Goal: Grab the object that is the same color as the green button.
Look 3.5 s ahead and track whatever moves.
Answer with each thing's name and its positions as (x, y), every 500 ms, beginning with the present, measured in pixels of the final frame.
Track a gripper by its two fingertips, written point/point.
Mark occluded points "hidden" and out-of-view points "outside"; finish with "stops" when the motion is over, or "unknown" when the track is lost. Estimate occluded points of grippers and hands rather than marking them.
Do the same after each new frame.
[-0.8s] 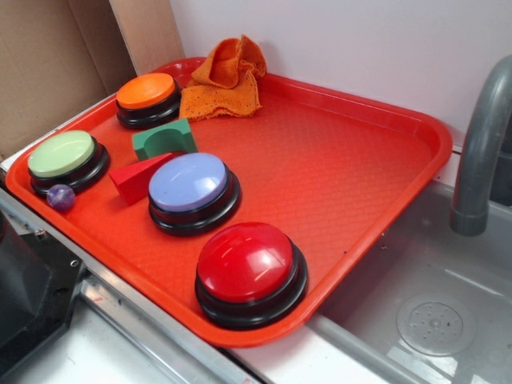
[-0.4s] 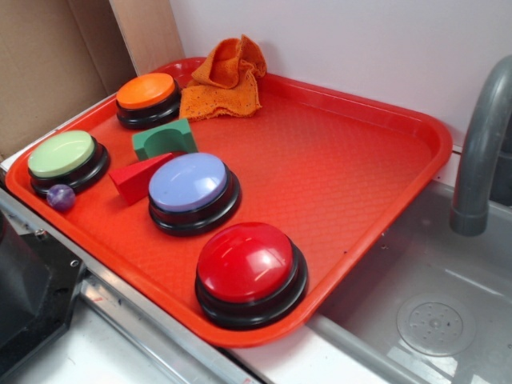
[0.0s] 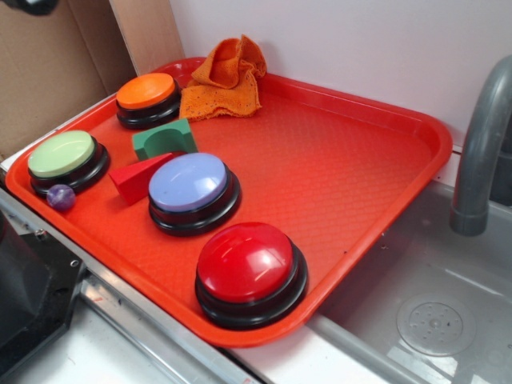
green arch block: (164, 141) (164, 141) (164, 141) (164, 141) (160, 140) (153, 140) (146, 129) (149, 104)
robot's right gripper: outside/(54, 8) (70, 35)/(107, 46) (106, 93)/(148, 101) (120, 120)/(162, 130) (127, 136)/(168, 146) (135, 148)/(161, 154) (139, 146)/(159, 151) (141, 97)/(163, 101)

